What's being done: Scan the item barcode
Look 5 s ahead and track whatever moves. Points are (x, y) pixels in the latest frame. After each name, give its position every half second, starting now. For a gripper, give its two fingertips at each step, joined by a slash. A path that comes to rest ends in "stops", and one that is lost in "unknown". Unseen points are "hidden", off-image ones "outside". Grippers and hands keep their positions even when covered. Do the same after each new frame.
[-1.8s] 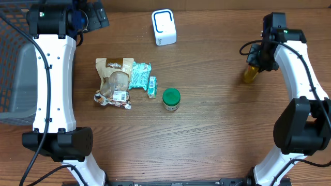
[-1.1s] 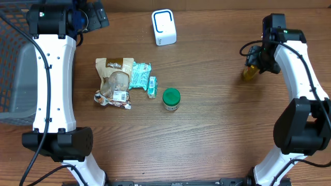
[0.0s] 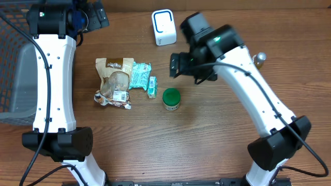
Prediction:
white jar with green lid: (171, 99) (171, 99) (171, 99) (171, 99) (171, 99) (171, 99) (171, 99) (171, 99) (171, 99) (171, 99) (181, 98)
robot's right gripper: (172, 75)/(199, 78) (174, 80)/(201, 82) (174, 86)/(200, 87) (175, 87)/(200, 89) (175, 87)/(200, 89) (175, 89)/(201, 90) (170, 90)/(195, 90) (164, 93)/(188, 92) (160, 99)/(183, 96) (164, 98)/(188, 96) (166, 99)/(189, 98)

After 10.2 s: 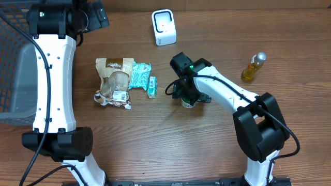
white jar with green lid: (189, 97) (190, 97) (190, 98) (190, 98) (190, 98) (190, 98) (190, 98) (188, 104) (183, 120) (178, 127) (174, 128)
robot's right gripper: (180, 96)/(203, 99) (181, 95)/(202, 98) (182, 96)/(201, 98) (183, 98)/(199, 100) (183, 98)/(199, 101) (183, 98)/(199, 100) (184, 98)/(198, 100) (182, 102)/(196, 105) (175, 120)/(189, 125) (170, 125)/(184, 131) (167, 126)/(180, 133)

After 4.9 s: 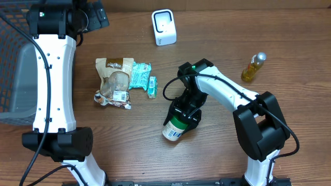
white jar with green lid: (175, 128) (173, 129) (173, 130) (173, 130) (173, 131) (173, 131) (174, 131) (174, 129) (176, 120) (172, 113) (175, 106)
robot's right gripper: (167, 126)/(181, 133) (165, 127)/(179, 134) (165, 127)/(179, 135) (165, 128)/(179, 136) (165, 128)/(179, 136) (165, 128)/(179, 136) (167, 129)/(180, 136) (166, 126)/(180, 133) (169, 119)/(183, 124) (166, 111)/(179, 116) (169, 104)/(182, 108)

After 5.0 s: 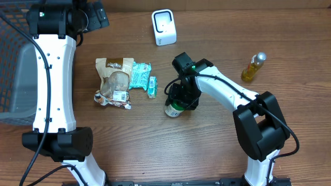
white jar with green lid: (175, 106) (179, 103) (170, 62) (162, 33) (159, 13) (163, 5) (164, 6) (171, 10) (186, 35) (206, 72) (222, 95)
robot's right gripper: (169, 104)/(182, 108) (172, 99)/(186, 102) (165, 60)/(179, 61) (155, 30)/(169, 29) (153, 13)/(167, 11) (159, 6)/(172, 5) (158, 8)/(171, 7) (164, 12)/(177, 11) (189, 37)/(205, 36) (205, 83)/(220, 82) (216, 96)/(231, 97)

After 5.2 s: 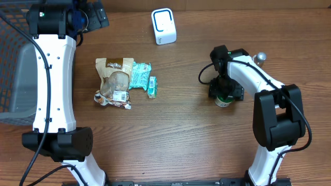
white jar with green lid: (225, 96) (226, 96) (226, 97) (237, 100) (245, 100) (248, 101) hidden hidden hidden hidden (249, 100)
robot's right gripper: (216, 98)/(235, 101) (210, 75)/(235, 79) (192, 88)/(215, 92) (204, 93)/(228, 98) (215, 92)/(239, 98) (202, 91)/(226, 97) (170, 89)/(193, 91) (160, 84)/(182, 85) (160, 85)/(183, 86) (160, 84)/(183, 85) (155, 85)/(168, 85)

